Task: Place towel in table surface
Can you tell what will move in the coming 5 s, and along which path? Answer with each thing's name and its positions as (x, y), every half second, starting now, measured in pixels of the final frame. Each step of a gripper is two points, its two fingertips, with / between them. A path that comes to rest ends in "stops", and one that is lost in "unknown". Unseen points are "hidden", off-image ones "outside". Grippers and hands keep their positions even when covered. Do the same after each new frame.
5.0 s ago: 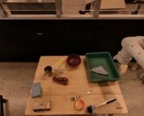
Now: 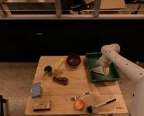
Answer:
gray folded towel: (100, 71) (100, 70) (99, 70) (99, 70) (99, 70) (98, 70) (98, 70) (98, 69) stops
robot's right gripper: (104, 75)/(96, 64) (103, 76)/(95, 65) (102, 77)/(95, 66) (102, 77)/(95, 67) (99, 75)/(96, 70) (102, 76)/(95, 67) (102, 76)/(95, 65) (102, 76)/(95, 65) (101, 75)/(96, 67) (98, 71)/(97, 70) (97, 69)/(97, 69)

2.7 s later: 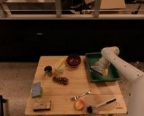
gray folded towel: (98, 70) (98, 69) (98, 69) (98, 69) (97, 69) (97, 69) (95, 70) (94, 71) (93, 71) (91, 72) (90, 73)
robot's right gripper: (102, 76)/(95, 65) (102, 76)/(95, 65) (101, 75)/(95, 65) (99, 73)/(96, 68) (98, 71)/(97, 70) (97, 69)/(97, 68) (96, 68)/(96, 67) (96, 67)/(95, 66) (95, 67)/(95, 67) (94, 68)/(93, 68) (94, 70)/(93, 69)

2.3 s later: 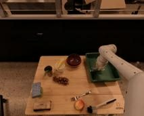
gray folded towel: (97, 68) (96, 69) (95, 70) (93, 71) (92, 72) (91, 73) (89, 74) (88, 75) (87, 76) (85, 77) (84, 77)
robot's right gripper: (97, 69)/(97, 69) (97, 68)/(96, 67) (96, 68)/(96, 67) (95, 67)/(95, 67) (95, 68)/(94, 67) (94, 69)/(93, 68) (92, 71)/(91, 70) (91, 72)/(90, 71) (90, 74)/(89, 73) (87, 75)/(87, 75) (85, 77)/(84, 77)

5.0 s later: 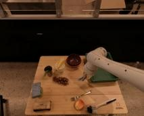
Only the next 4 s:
gray folded towel: (84, 77) (83, 78) (82, 79) (81, 80) (79, 81) (78, 82) (77, 83) (76, 83) (75, 84)
robot's right gripper: (85, 77)/(84, 77) (83, 79)/(82, 79) (82, 81)/(81, 80) (81, 82)/(80, 82) (79, 83)/(78, 82) (78, 83)/(77, 83) (77, 84)/(76, 83) stops

